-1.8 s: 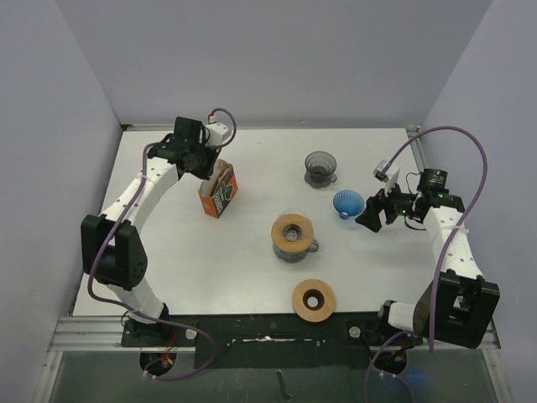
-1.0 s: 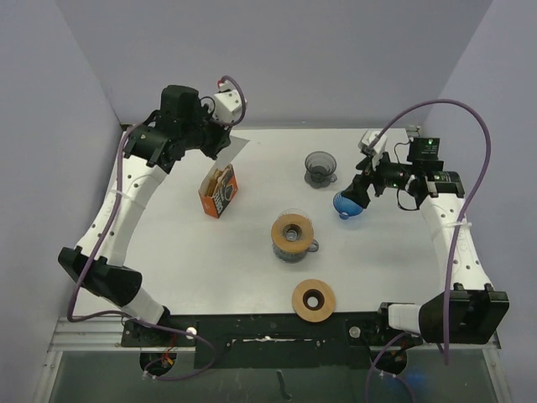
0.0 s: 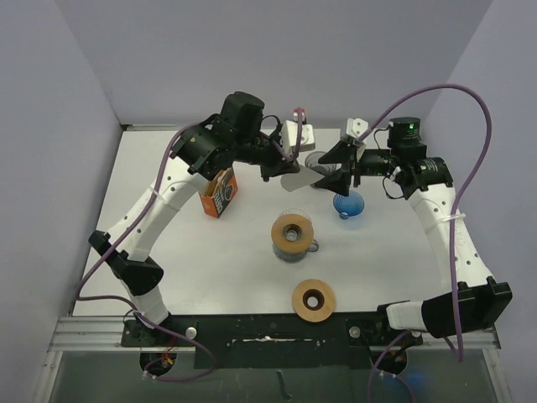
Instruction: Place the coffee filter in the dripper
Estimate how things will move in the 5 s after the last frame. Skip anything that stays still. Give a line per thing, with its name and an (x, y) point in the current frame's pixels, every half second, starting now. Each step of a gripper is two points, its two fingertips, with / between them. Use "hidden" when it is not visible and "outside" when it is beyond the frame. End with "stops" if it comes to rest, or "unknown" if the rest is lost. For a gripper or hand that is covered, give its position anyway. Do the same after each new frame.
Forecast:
white paper coffee filter: (300, 177) (304, 181) (304, 182) (304, 182) (306, 186) (310, 193) (311, 197) stops
robot's left gripper: (299, 169)/(299, 169) (306, 173)/(306, 173) (306, 174)/(306, 174) (306, 174)/(306, 174) (306, 173)/(306, 180) (284, 166)/(285, 184) (289, 172)/(290, 190) (295, 175)/(296, 189) stops
robot's right gripper: (315, 181)/(318, 163) (313, 186)/(314, 176) (313, 188)/(313, 182) (313, 187)/(314, 182) (316, 188)/(316, 188) (323, 195)/(323, 195) (322, 201)/(322, 201) stops

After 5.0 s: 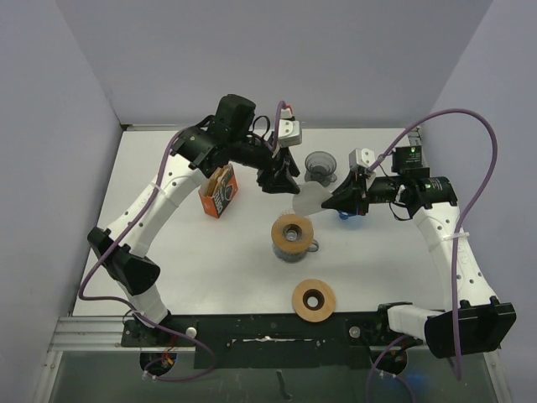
white paper coffee filter: (310, 198) (310, 198) (310, 198) (310, 197) (309, 196) (307, 190) (306, 183) (304, 177) (295, 156) (291, 143) (293, 142)
robot's left gripper: (299, 176)/(300, 189) (300, 171)/(300, 185) (299, 168)/(299, 183) (300, 169)/(300, 183) (302, 172)/(302, 186) (299, 180)/(299, 189) (298, 181)/(298, 183) (298, 182)/(298, 182) (286, 152)/(286, 152) (285, 148)/(285, 148) (288, 145)/(288, 145)
robot's right gripper: (321, 203)/(321, 203) (321, 204)/(321, 204) (321, 204)/(321, 204) (321, 204)/(321, 204) (320, 202)/(320, 202) (318, 193)/(318, 193) (316, 188)/(316, 188) (316, 186)/(318, 174) (309, 165)/(321, 142) (287, 167)/(302, 147) (286, 159)/(305, 141)

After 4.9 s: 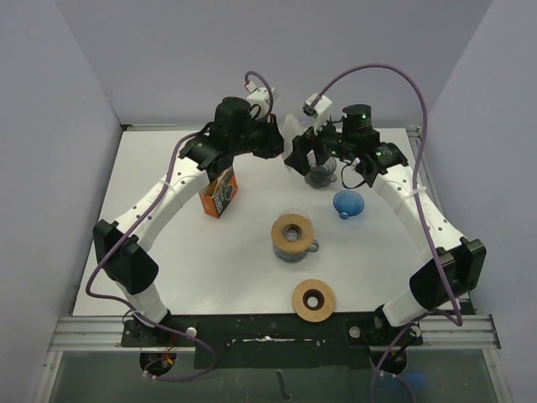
robot's right gripper: (286, 160)/(304, 141) (289, 155)/(307, 139) (284, 157)/(302, 139) (286, 152)/(306, 136) (288, 151)/(307, 135) (293, 150)/(313, 134) (296, 148)/(317, 131) (301, 148)/(321, 132) (303, 148)/(317, 138) (303, 144)/(310, 139) (306, 142)/(307, 141)

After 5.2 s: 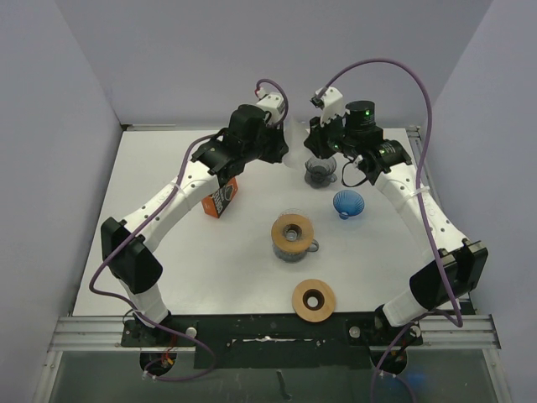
white paper coffee filter: (295, 144) (294, 141) (293, 141) (292, 140) (293, 141) (292, 142) (287, 147) (282, 152) (276, 168) (284, 197) (288, 213)
robot's left gripper: (286, 147)/(286, 147) (279, 144)/(283, 145) (279, 144)/(280, 144) (280, 144)/(280, 144) (285, 146)/(285, 146) (281, 144)/(281, 144) (280, 143)/(280, 143) (281, 149)/(281, 149) (269, 165)/(269, 165) (276, 203)/(276, 203) (282, 212)/(282, 212)
robot's right gripper: (306, 142)/(307, 141) (305, 142)/(305, 142) (304, 143)/(304, 143) (305, 142)/(305, 142) (308, 141)/(308, 141) (307, 143)/(307, 143) (301, 147)/(306, 144) (300, 157)/(311, 143) (327, 175)/(340, 154) (343, 189)/(357, 170) (349, 197)/(365, 180)

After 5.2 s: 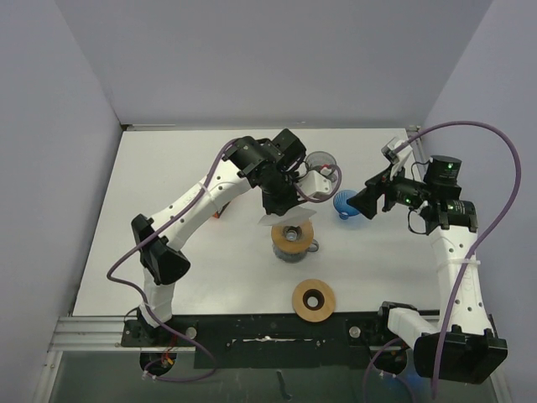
robot's right gripper: (348, 199)/(364, 183) (347, 201)/(362, 186) (346, 200)/(362, 186) (346, 201)/(361, 187) (346, 202)/(361, 188) (346, 202)/(361, 189) (345, 204)/(360, 191) (345, 204)/(360, 191) (337, 208)/(349, 195) (335, 208)/(347, 194) (332, 212)/(343, 201)

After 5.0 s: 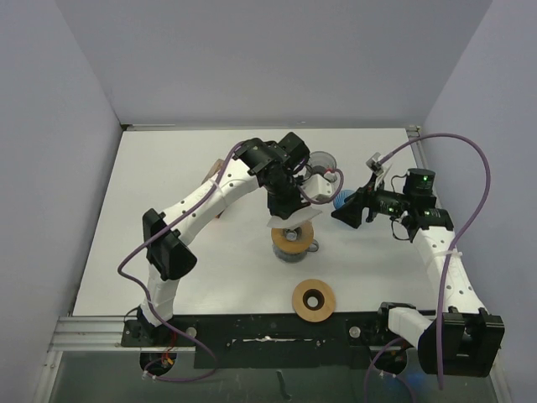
robot's left gripper: (286, 216)/(286, 217) (287, 211)/(288, 224) (281, 206)/(286, 225) (273, 203)/(281, 220) (275, 204)/(283, 221) (271, 203)/(279, 220) (270, 208)/(278, 223) (271, 208)/(281, 221) (272, 212)/(284, 224) stops
robot's right gripper: (333, 212)/(344, 200) (329, 211)/(339, 200) (321, 213)/(330, 201) (317, 217)/(325, 204) (315, 210)/(323, 197) (310, 214)/(318, 201) (310, 214)/(318, 201) (310, 213)/(319, 202) (309, 213)/(318, 203) (306, 215)/(315, 205) (305, 215)/(313, 206)

